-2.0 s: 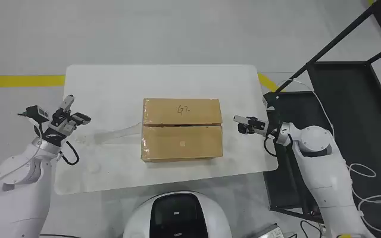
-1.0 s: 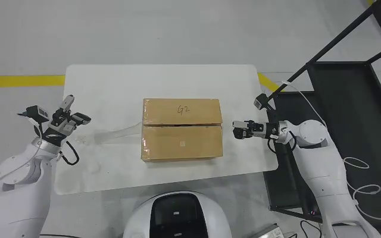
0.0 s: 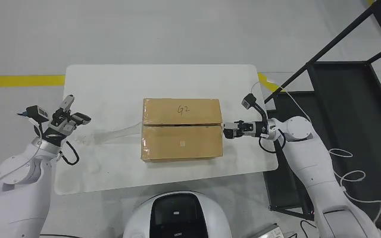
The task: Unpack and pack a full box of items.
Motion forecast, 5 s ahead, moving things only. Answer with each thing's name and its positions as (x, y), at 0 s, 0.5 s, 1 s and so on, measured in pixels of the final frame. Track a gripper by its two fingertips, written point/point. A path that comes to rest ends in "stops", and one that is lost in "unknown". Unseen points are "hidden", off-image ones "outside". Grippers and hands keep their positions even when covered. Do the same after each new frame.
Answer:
robot's left gripper: (87, 112)/(70, 96) (87, 112)/(70, 96) (87, 112)/(70, 96) (87, 112)/(70, 96) (87, 112)/(70, 96) (87, 112)/(70, 96) (87, 112)/(70, 96) (100, 116)/(87, 101) (137, 130)/(134, 119) (137, 129)/(134, 118) (146, 123)/(141, 111)
robot's right gripper: (225, 125)/(223, 131) (221, 129)/(217, 137) (226, 123)/(217, 134) (224, 153)/(215, 156) (210, 181)/(209, 176) (200, 179)/(206, 173) (205, 181)/(207, 173) (247, 142)/(227, 150) (254, 135)/(232, 146) stops

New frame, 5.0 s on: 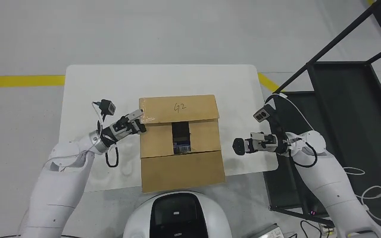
robot's left gripper: (146, 123)/(141, 111) (153, 110)/(144, 98) (155, 76)/(144, 55) (145, 74)/(156, 58) (135, 78)/(152, 68) (122, 82)/(121, 74) (116, 122)/(110, 126) (114, 123)/(107, 127) (112, 119)/(109, 124) (111, 117)/(110, 119) (102, 105)/(87, 109)
robot's right gripper: (254, 135)/(232, 146) (254, 135)/(232, 146) (254, 135)/(232, 146) (254, 135)/(232, 146) (254, 135)/(232, 146) (246, 132)/(226, 145) (202, 128)/(200, 143) (189, 123)/(193, 135) (176, 130)/(183, 140) (156, 132)/(173, 140) (137, 136)/(150, 141)

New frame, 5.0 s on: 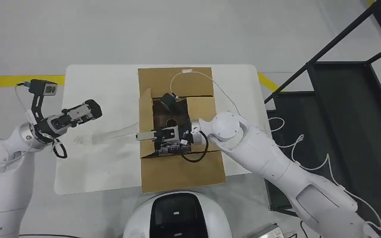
robot's left gripper: (102, 105)/(87, 109) (97, 107)/(77, 110) (115, 114)/(103, 114) (112, 115)/(107, 112) (126, 116)/(136, 113) (131, 110)/(140, 109) (128, 106)/(131, 111) (166, 111)/(175, 109) (171, 108)/(181, 104) (183, 113)/(194, 105) (195, 110)/(209, 100)
robot's right gripper: (137, 136)/(150, 141) (109, 149)/(132, 151) (110, 148)/(133, 150) (147, 133)/(159, 140) (192, 125)/(190, 136) (204, 123)/(197, 136) (208, 122)/(200, 135) (222, 116)/(210, 131) (222, 117)/(210, 132) (214, 127)/(205, 142) (204, 144)/(199, 160)

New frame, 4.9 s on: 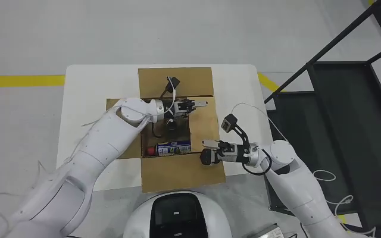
robot's left gripper: (192, 112)/(207, 102) (208, 112)/(221, 104) (212, 119)/(222, 115) (189, 109)/(193, 111) (156, 111)/(156, 116) (131, 113)/(127, 117) (120, 116)/(110, 118) (117, 115)/(106, 117) (118, 115)/(107, 116) (114, 111)/(102, 112) (110, 116)/(102, 120)
robot's right gripper: (204, 141)/(199, 156) (201, 152)/(197, 167) (215, 142)/(204, 154) (233, 131)/(216, 141) (246, 115)/(232, 124) (231, 108)/(227, 121) (224, 108)/(224, 122) (229, 105)/(229, 119) (213, 113)/(217, 125) (215, 111)/(219, 122) (183, 125)/(206, 120)

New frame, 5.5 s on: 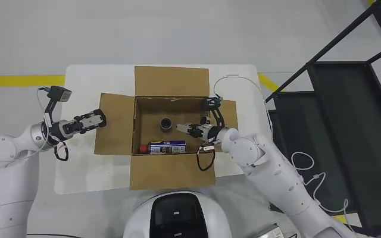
robot's left gripper: (108, 116)/(100, 119) (108, 116)/(100, 119) (108, 116)/(100, 119) (108, 116)/(100, 119) (108, 116)/(100, 119) (108, 116)/(100, 119) (108, 116)/(100, 119) (108, 116)/(100, 119) (88, 107)/(76, 106) (76, 105)/(62, 105) (76, 105)/(62, 105)
robot's right gripper: (176, 127)/(201, 121) (176, 127)/(201, 121) (176, 127)/(201, 121) (176, 127)/(201, 121) (162, 138)/(186, 116) (160, 137)/(183, 115) (156, 138)/(175, 113) (155, 137)/(173, 113) (154, 137)/(171, 114) (155, 135)/(169, 116) (157, 132)/(163, 123)

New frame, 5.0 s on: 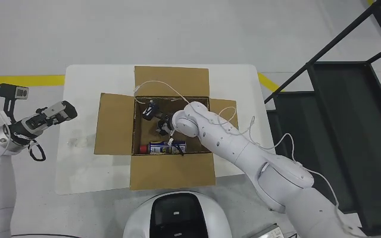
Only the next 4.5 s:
dark metal cylindrical sleeve: (165, 125) (166, 128) (167, 129) (167, 129) (167, 129) (196, 115) (241, 111) (250, 117) (246, 121) (246, 120)
robot's right gripper: (157, 132)/(163, 123) (158, 138)/(165, 127) (161, 135)/(168, 124) (161, 135)/(168, 124) (161, 135)/(168, 124) (189, 118)/(198, 109) (238, 110)/(248, 107) (248, 114)/(257, 113) (242, 116)/(250, 116) (241, 116)/(252, 116)

